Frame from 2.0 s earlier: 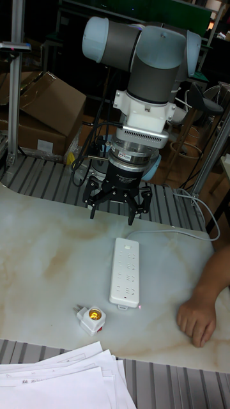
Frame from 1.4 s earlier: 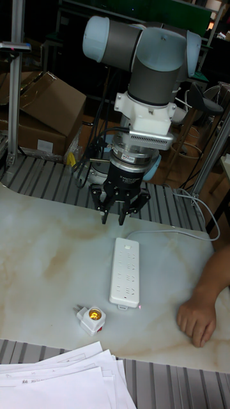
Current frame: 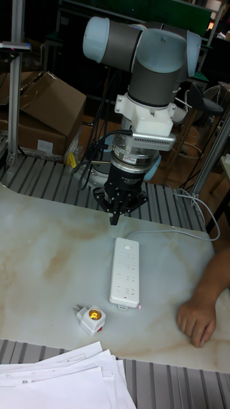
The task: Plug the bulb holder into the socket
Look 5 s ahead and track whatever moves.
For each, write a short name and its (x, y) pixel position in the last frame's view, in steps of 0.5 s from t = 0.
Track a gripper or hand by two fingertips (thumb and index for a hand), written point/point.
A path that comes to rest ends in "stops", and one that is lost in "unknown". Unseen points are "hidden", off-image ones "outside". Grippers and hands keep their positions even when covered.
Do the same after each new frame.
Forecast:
black robot gripper: (112, 225)/(115, 225) (113, 225)/(115, 225) (113, 225)/(116, 225) (114, 225)/(116, 225) (114, 225)/(116, 226) (114, 226)/(116, 226) (114, 226)/(116, 226) (113, 226)/(116, 227) (112, 230)/(114, 230) (110, 232)/(112, 232) (110, 234)/(113, 234)

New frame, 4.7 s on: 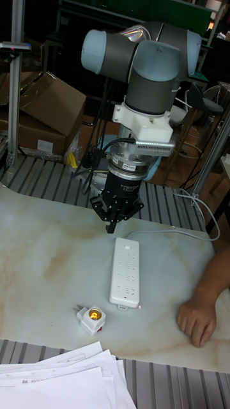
white bulb holder: (91, 320) (91, 320) (91, 320) (91, 320) (91, 321) (89, 322) (90, 284) (91, 238) (94, 236) (96, 235) (98, 234)
black robot gripper: (109, 233)/(111, 233) (111, 235)/(113, 236) (113, 238)/(115, 238) (114, 236)/(116, 237) (114, 233)/(117, 234) (115, 230)/(118, 230) (113, 229)/(115, 229) (110, 227)/(112, 227) (106, 231)/(115, 230) (103, 236)/(119, 232) (99, 240)/(122, 235)
human hand: (202, 346)/(197, 347) (202, 346)/(197, 347) (202, 346)/(197, 347) (202, 346)/(197, 347) (174, 341)/(166, 340) (105, 328)/(87, 323) (102, 290)/(86, 282) (98, 243)/(86, 231) (101, 240)/(88, 231) (103, 237)/(90, 232) (106, 234)/(92, 232)

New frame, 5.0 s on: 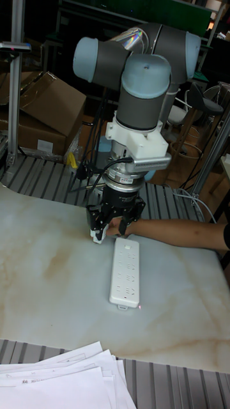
black robot gripper: (99, 240)/(122, 235) (98, 231)/(121, 227) (97, 222)/(120, 219) (96, 217)/(119, 215) (97, 218)/(118, 217) (97, 219)/(117, 220) (96, 220)/(115, 222) (93, 222)/(112, 225) (91, 224)/(110, 228) (90, 227)/(109, 230) (90, 229)/(108, 232)
human hand: (106, 234)/(92, 232) (106, 235)/(92, 232) (107, 237)/(92, 232) (108, 237)/(93, 232) (108, 238)/(93, 233) (108, 239)/(93, 234) (107, 239)/(92, 233) (106, 239)/(90, 233) (105, 238)/(88, 233) stops

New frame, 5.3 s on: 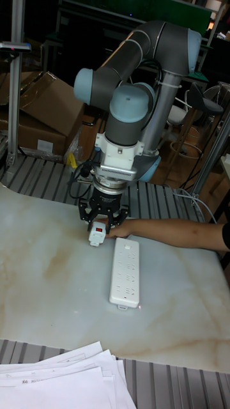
white bulb holder: (97, 233) (97, 230) (97, 227) (103, 226) (108, 225) (114, 232) (121, 238) (127, 244) (122, 243) (118, 242) (119, 251)
black robot gripper: (89, 231)/(107, 234) (89, 229)/(107, 232) (90, 228)/(106, 231) (95, 227)/(111, 229) (100, 226)/(116, 227) (110, 234)/(121, 231) (120, 241)/(126, 235) (129, 248)/(130, 239) (125, 248)/(126, 238) (120, 247)/(121, 238) (121, 257)/(123, 247)
human hand: (105, 236)/(91, 229) (106, 234)/(94, 225) (107, 231)/(97, 221) (132, 242)/(123, 238) (156, 253)/(149, 254) (157, 256)/(151, 258) (158, 259)/(153, 261) (159, 262)/(155, 265) stops

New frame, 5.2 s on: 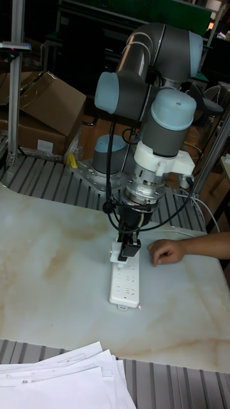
white bulb holder: (119, 254) (119, 256) (119, 258) (119, 259) (120, 260) (119, 260) (119, 261) (118, 262) (118, 263) (118, 264) (118, 265)
black robot gripper: (122, 260)/(123, 250) (122, 262)/(123, 252) (122, 264)/(124, 254) (122, 265)/(124, 255) (122, 266)/(124, 256) (121, 267)/(124, 257) (121, 267)/(123, 257) (120, 268)/(123, 258) (120, 269)/(122, 259) (120, 270)/(122, 260) (120, 272)/(122, 261)

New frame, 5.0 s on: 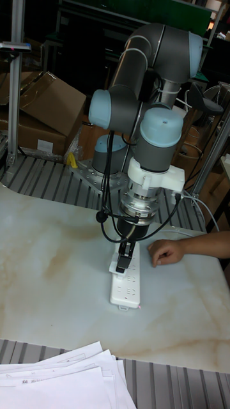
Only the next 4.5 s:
black robot gripper: (120, 272)/(122, 261) (113, 265)/(116, 253) (105, 259)/(110, 245) (103, 246)/(106, 242) (106, 238)/(108, 237) (106, 235)/(109, 235) (106, 234)/(108, 235) (105, 234)/(107, 234) (104, 233)/(106, 234) (103, 233)/(105, 234)
human hand: (158, 263)/(154, 267) (158, 263)/(154, 267) (158, 263)/(155, 267) (158, 264)/(155, 268) (160, 266)/(156, 269) (161, 267)/(157, 270) (161, 267)/(158, 270) (173, 274)/(170, 276) (193, 284)/(189, 286) (209, 292)/(204, 294)

